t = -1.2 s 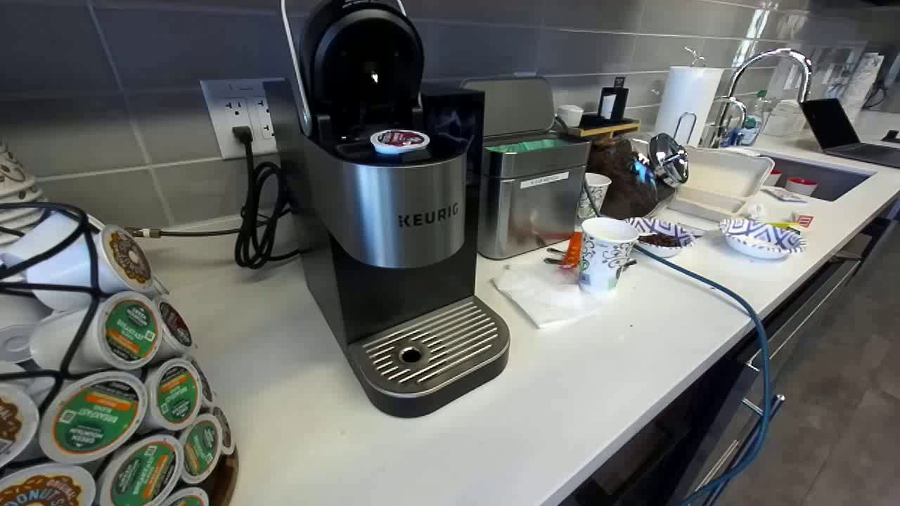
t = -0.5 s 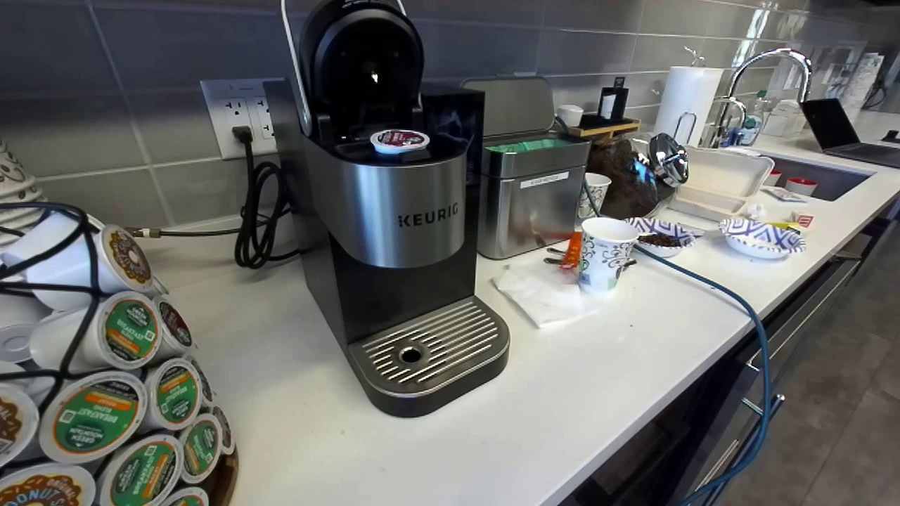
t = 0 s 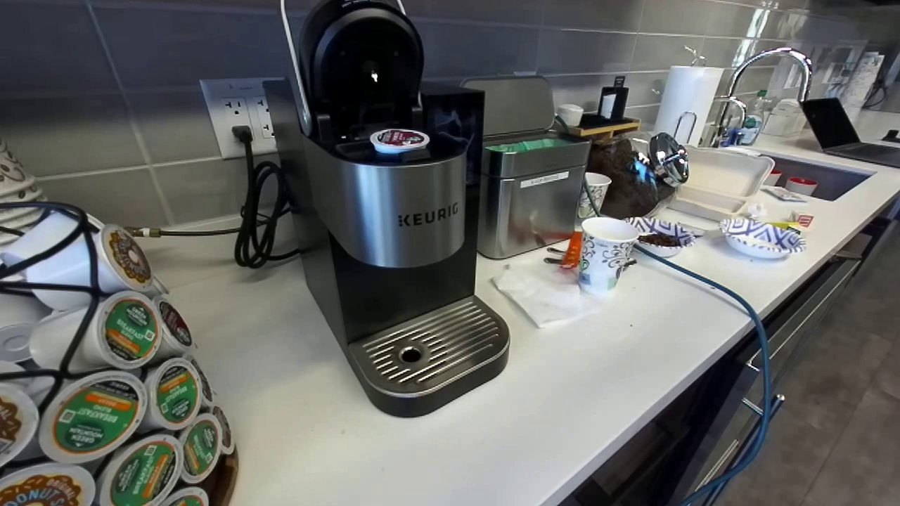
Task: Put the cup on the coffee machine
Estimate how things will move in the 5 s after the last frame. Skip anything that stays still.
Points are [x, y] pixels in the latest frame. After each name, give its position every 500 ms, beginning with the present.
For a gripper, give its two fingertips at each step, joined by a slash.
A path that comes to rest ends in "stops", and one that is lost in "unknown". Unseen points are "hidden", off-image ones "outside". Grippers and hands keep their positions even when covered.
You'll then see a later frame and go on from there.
gripper: outside [894, 151]/[850, 149] [885, 157]/[833, 154] [804, 171]/[733, 169] [730, 178]/[668, 173] [718, 179]/[658, 173] [682, 206]/[626, 199] [682, 236]/[627, 230] [676, 246]/[625, 241] [658, 250]/[638, 248] [639, 241]/[637, 241]

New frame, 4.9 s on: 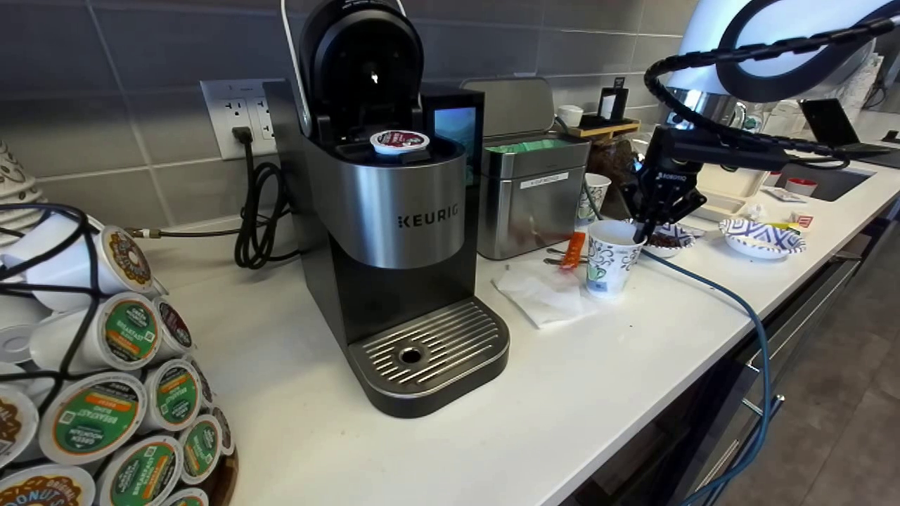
patterned paper cup: [613, 259] [609, 231] [613, 217] [603, 214] [581, 211] [499, 242] [486, 257] [488, 268] [487, 282] [479, 287] [475, 287]
gripper: [641, 242]/[639, 242] [636, 213]/[634, 213] [648, 188]/[647, 188] [643, 195]/[642, 196] [608, 185]/[606, 185] [525, 220]/[524, 220] [517, 244]/[516, 244] [512, 237]/[511, 237] [511, 248]/[509, 249] [503, 254]/[502, 254] [506, 252]/[489, 256]

